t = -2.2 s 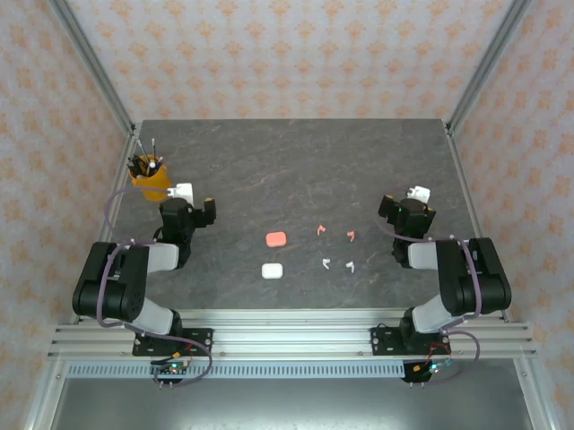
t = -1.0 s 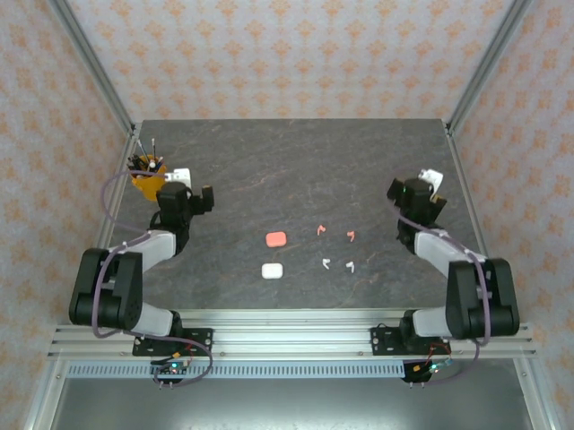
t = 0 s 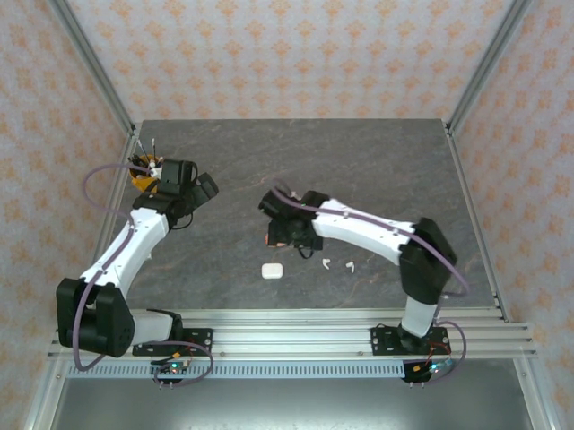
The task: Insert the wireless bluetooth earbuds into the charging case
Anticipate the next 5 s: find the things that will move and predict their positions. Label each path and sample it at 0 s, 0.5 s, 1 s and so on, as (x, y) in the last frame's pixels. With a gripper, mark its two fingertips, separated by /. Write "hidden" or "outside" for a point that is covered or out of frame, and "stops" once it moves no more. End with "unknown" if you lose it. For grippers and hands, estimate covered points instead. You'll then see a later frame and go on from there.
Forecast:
white charging case: (272, 271) (272, 271) (272, 271) (272, 271) (275, 266) (280, 255) (282, 249) (282, 254) (282, 258) (282, 260) (281, 255)
robot's left gripper: (180, 205)/(207, 187) (180, 205)/(208, 186) (179, 205)/(206, 186) (177, 204)/(205, 186) (178, 204)/(205, 186) (177, 204)/(205, 186) (181, 207)/(208, 189) (187, 222)/(213, 203) (196, 235)/(219, 213) (195, 236)/(217, 214) (193, 243)/(214, 219)
robot's right gripper: (280, 239)/(310, 241) (260, 263)/(291, 262) (259, 270)/(288, 269) (261, 271)/(287, 271) (266, 269)/(284, 270) (273, 250)/(290, 251) (276, 250)/(293, 251) (274, 262)/(294, 262) stops

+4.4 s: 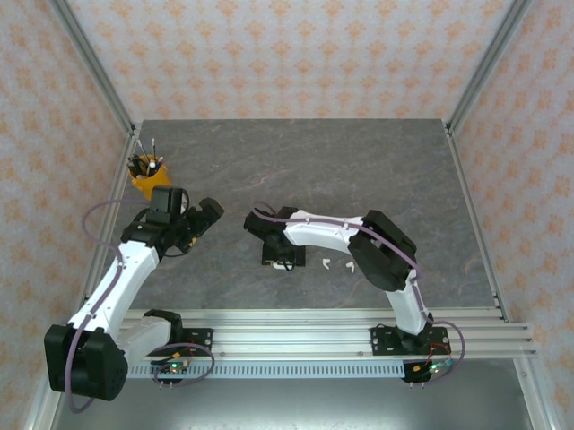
white charging case: (283, 262) (282, 256) (281, 251) (278, 224) (280, 202) (280, 199) (280, 198) stops
robot's left gripper: (197, 235)/(219, 212) (191, 240)/(212, 216) (203, 244)/(222, 222) (214, 249)/(233, 231) (230, 238)/(250, 225) (255, 210)/(272, 202) (266, 201)/(279, 195) (270, 201)/(280, 197) (273, 198)/(281, 195) stops
robot's right gripper: (274, 261)/(296, 262) (276, 260)/(294, 261) (273, 248)/(291, 251) (272, 217)/(288, 225) (273, 197)/(286, 209) (271, 194)/(283, 207) (275, 189)/(286, 203) (272, 189)/(282, 203) (272, 190)/(282, 204) (273, 190)/(283, 204) (284, 177)/(297, 198)

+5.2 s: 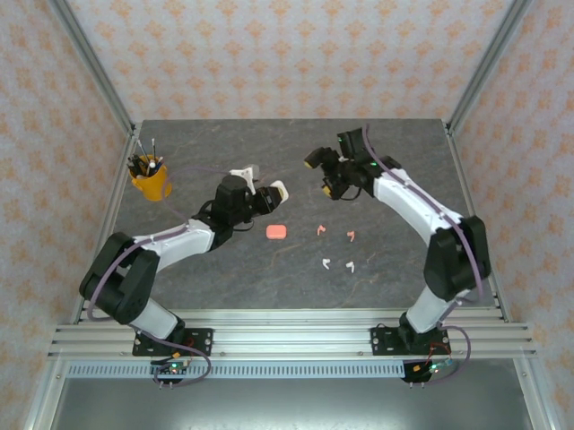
white charging case: (278, 193) (282, 191) (285, 189) (288, 190) (289, 192) (293, 193) (302, 186) (305, 186) stops
robot's left gripper: (276, 194)/(280, 193) (279, 192)/(282, 191) (284, 191)/(287, 191) (285, 193)/(289, 192) (288, 193)/(291, 193) (291, 195)/(294, 194) (299, 188)/(302, 187) (306, 186)/(308, 186) stops
robot's right gripper: (307, 165)/(322, 186) (309, 191)/(326, 200) (295, 196)/(310, 201) (294, 195)/(308, 200) (301, 193)/(314, 199) (309, 193)/(319, 197) (312, 193)/(318, 196) (315, 188)/(320, 191) (315, 189)/(319, 191) stops

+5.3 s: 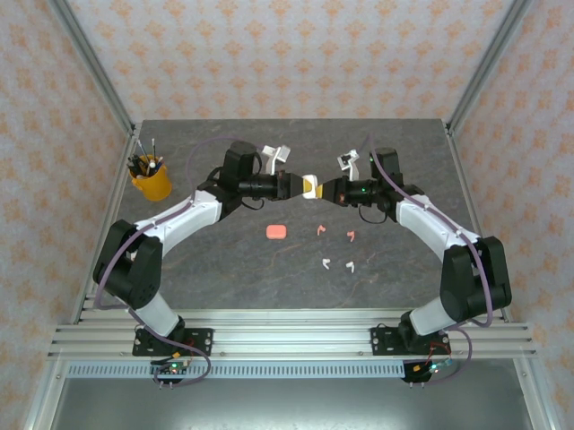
white charging case: (309, 187) (310, 191) (304, 193) (298, 196) (293, 200) stops
robot's left gripper: (308, 188)/(310, 187) (283, 181)/(299, 178) (272, 180)/(291, 185) (278, 191)/(292, 193) (282, 197)/(292, 198) (282, 203)/(290, 203) (283, 207)/(289, 206) (285, 209)/(290, 208) stops
robot's right gripper: (316, 194)/(316, 194) (323, 197)/(323, 197) (314, 200)/(314, 200) (310, 198)/(310, 198) (302, 200)/(302, 200) stops

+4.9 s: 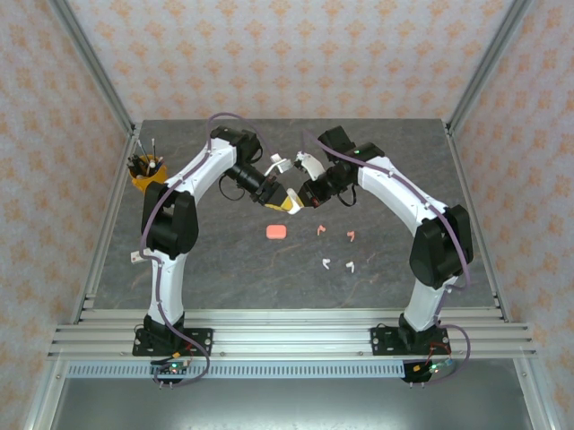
white charging case: (292, 202) (291, 202) (291, 203) (291, 203) (292, 204) (293, 204) (284, 200) (271, 196) (268, 204) (274, 206) (278, 203)
robot's left gripper: (288, 209)/(290, 209) (289, 208)/(292, 207) (288, 208)/(291, 207) (287, 210)/(290, 209) (289, 210)/(290, 209) (291, 211)/(292, 210) (280, 211)/(283, 211) (269, 201)/(274, 203) (266, 198)/(272, 201) (275, 210)/(280, 214) (278, 207)/(283, 211)
robot's right gripper: (300, 202)/(300, 202) (300, 202)/(300, 202) (299, 202)/(299, 202) (299, 203)/(299, 203) (300, 204)/(300, 204) (303, 199)/(311, 195) (333, 194)/(348, 193) (348, 214)/(363, 219) (349, 230)/(364, 234) (344, 236)/(360, 241) (335, 247)/(351, 251)

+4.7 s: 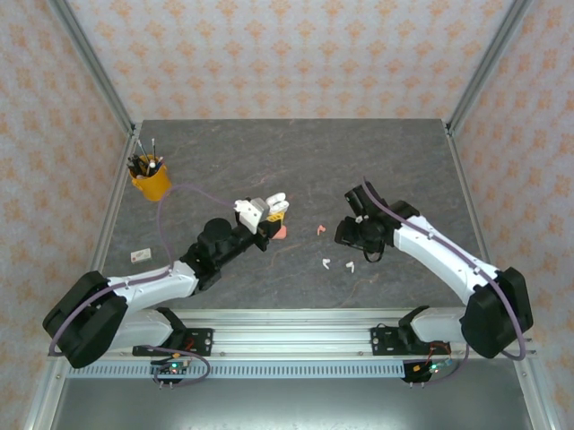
robot's right gripper: (342, 239)/(357, 243) (331, 251)/(346, 255) (326, 257)/(341, 260) (318, 256)/(333, 258) (318, 258)/(332, 259) (321, 261)/(334, 262) (322, 261)/(334, 262) (323, 261)/(334, 262) (326, 261)/(333, 262) (326, 260)/(331, 260) (324, 248)/(330, 249)

